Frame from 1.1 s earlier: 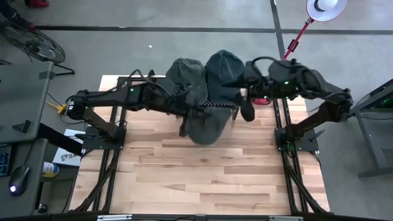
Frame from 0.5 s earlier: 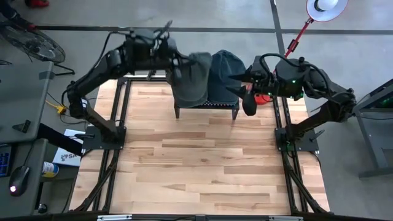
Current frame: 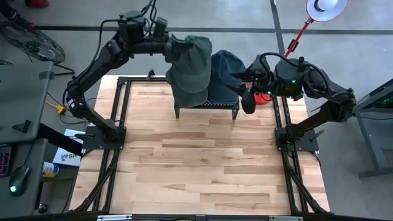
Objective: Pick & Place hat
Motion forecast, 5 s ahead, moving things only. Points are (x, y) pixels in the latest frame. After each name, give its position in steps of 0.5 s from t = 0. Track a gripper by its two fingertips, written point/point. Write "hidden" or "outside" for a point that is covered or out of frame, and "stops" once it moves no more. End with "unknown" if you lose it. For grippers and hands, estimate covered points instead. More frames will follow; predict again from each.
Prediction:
gray-green baseball cap: (192, 63) (192, 60) (183, 68) (185, 72) (186, 74) (187, 75) (188, 77) stops
robot's left gripper: (193, 46)/(193, 46) (189, 40)/(189, 40) (178, 49)/(178, 49) (187, 58)/(187, 58) (187, 57)/(187, 57) (188, 58)/(188, 58) (189, 60)/(189, 60) (191, 63)/(193, 66) (189, 56)/(193, 64) (184, 49)/(187, 59) (165, 49)/(167, 60)
robot's right gripper: (225, 84)/(229, 74) (223, 87)/(227, 78) (222, 87)/(227, 78) (222, 86)/(227, 77) (223, 86)/(227, 77) (223, 85)/(228, 76) (223, 85)/(228, 76) (223, 85)/(228, 77) (224, 86)/(228, 77) (228, 86)/(232, 77) (235, 85)/(239, 76)

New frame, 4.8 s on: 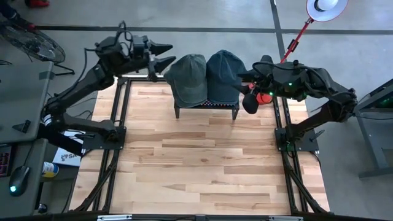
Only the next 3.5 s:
robot's left gripper: (174, 46)/(177, 57) (148, 66)/(150, 77) (146, 93)/(147, 101) (152, 100)/(152, 107) (153, 100)/(155, 106) (154, 105)/(156, 111) stops
robot's right gripper: (231, 84)/(236, 75) (244, 94)/(249, 85) (230, 110)/(232, 104) (246, 107)/(245, 101) (245, 110)/(245, 105) (241, 119)/(241, 113) stops

